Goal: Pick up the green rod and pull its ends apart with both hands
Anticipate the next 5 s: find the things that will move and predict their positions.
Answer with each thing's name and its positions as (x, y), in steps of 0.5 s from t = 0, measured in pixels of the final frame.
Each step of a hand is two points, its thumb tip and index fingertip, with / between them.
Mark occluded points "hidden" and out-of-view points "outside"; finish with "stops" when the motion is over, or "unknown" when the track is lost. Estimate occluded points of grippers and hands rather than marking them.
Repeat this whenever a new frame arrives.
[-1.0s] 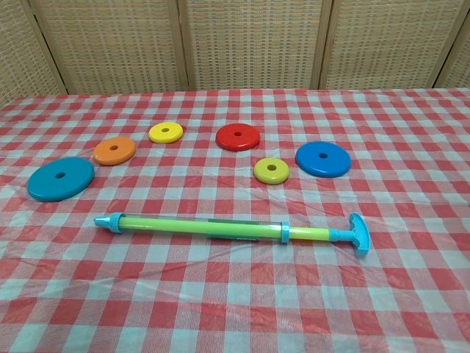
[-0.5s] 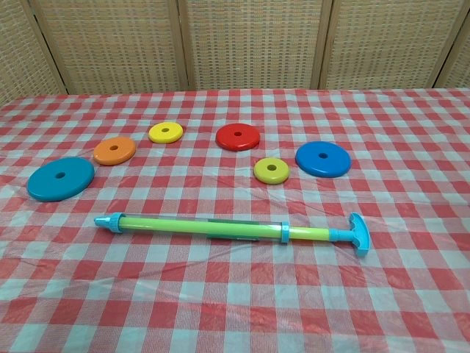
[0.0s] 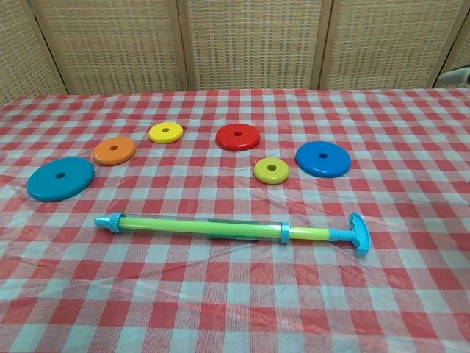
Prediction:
green rod water squirter with blue ends: (232, 229) (232, 229) (232, 229) (232, 229) (232, 230) (232, 231) (237, 213) (244, 175) (242, 145) (240, 136) (242, 134)
left robot hand: outside outside outside outside outside outside outside outside outside (56, 102)/(70, 71) (82, 106)/(97, 81)
right robot hand: (469, 149)/(435, 88) (378, 189)/(363, 135) (327, 220)/(321, 188) (319, 224)/(316, 199) (327, 235)/(324, 214) (332, 240)/(330, 222) (336, 225)/(336, 209) (338, 191)/(339, 176) (335, 160)/(337, 145) (335, 150)/(336, 134) (337, 147)/(338, 132)

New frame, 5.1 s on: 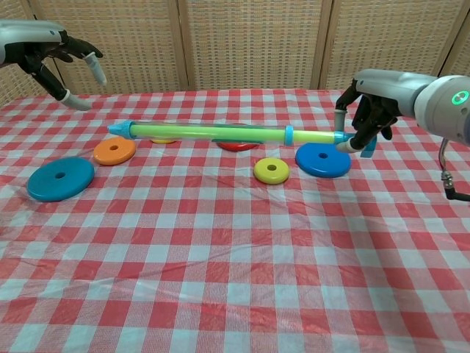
green rod water squirter with blue ends: (242, 134) (242, 130) (244, 126) (246, 126) (248, 127) (248, 129) (246, 131) (244, 128) (245, 127) (255, 153) (267, 185)
left robot hand: (89, 107)/(104, 83) (104, 117)/(119, 93) (120, 121)/(134, 96) (132, 129)/(142, 109) (134, 132)/(139, 111) (125, 134)/(130, 115) (108, 140)/(112, 124) (87, 143)/(90, 126) (74, 143)/(80, 127) (75, 145)/(91, 112) (75, 147)/(102, 87)
right robot hand: (338, 147)/(339, 132) (340, 145)/(342, 130) (343, 143)/(344, 128) (347, 146)/(349, 129) (351, 147)/(353, 131) (360, 148)/(362, 132) (373, 147)/(374, 131) (390, 137)/(391, 122) (407, 135)/(408, 120) (416, 153)/(410, 119) (422, 165)/(404, 104)

